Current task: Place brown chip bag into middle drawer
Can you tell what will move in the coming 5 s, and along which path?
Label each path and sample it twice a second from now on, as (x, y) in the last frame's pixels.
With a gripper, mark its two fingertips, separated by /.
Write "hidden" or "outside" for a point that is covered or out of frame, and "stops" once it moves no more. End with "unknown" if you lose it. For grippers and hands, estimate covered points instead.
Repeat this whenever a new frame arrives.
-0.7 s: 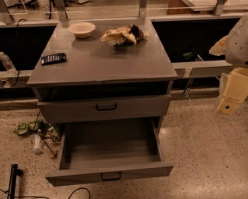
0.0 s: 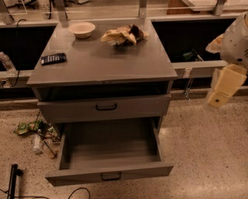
brown chip bag: (125, 35) (125, 35) (125, 35) (125, 35) (125, 35) (125, 35) (125, 35) (123, 34) (121, 35) (121, 38) (126, 46)
robot gripper with yellow fingers: (208, 108)/(207, 49) (173, 86)/(181, 38) (138, 64)/(155, 27) (139, 66)/(156, 28) (135, 63)/(150, 24) (131, 56)/(142, 15) (126, 50)/(135, 10) (121, 44)/(127, 15) (121, 39)/(124, 24) (123, 37)/(124, 30) (128, 43)/(131, 35)

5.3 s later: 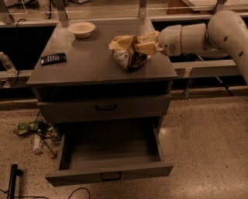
brown chip bag: (130, 52) (124, 58) (118, 64) (111, 78) (101, 111) (96, 135) (100, 143) (103, 147) (106, 147) (112, 147) (119, 146)
robot gripper with yellow fingers: (134, 47)/(137, 39) (128, 54)/(132, 46) (123, 60)/(126, 53) (115, 75)/(120, 67) (105, 104)/(110, 97) (99, 126)/(104, 119) (101, 133)/(106, 127) (104, 137)/(109, 131) (106, 137)/(111, 131) (111, 138)/(115, 132) (117, 138)/(121, 132)

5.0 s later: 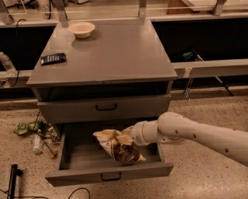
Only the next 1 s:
robot gripper with yellow fingers: (117, 138)/(121, 132) (121, 139)/(126, 132) (122, 141)/(131, 132)

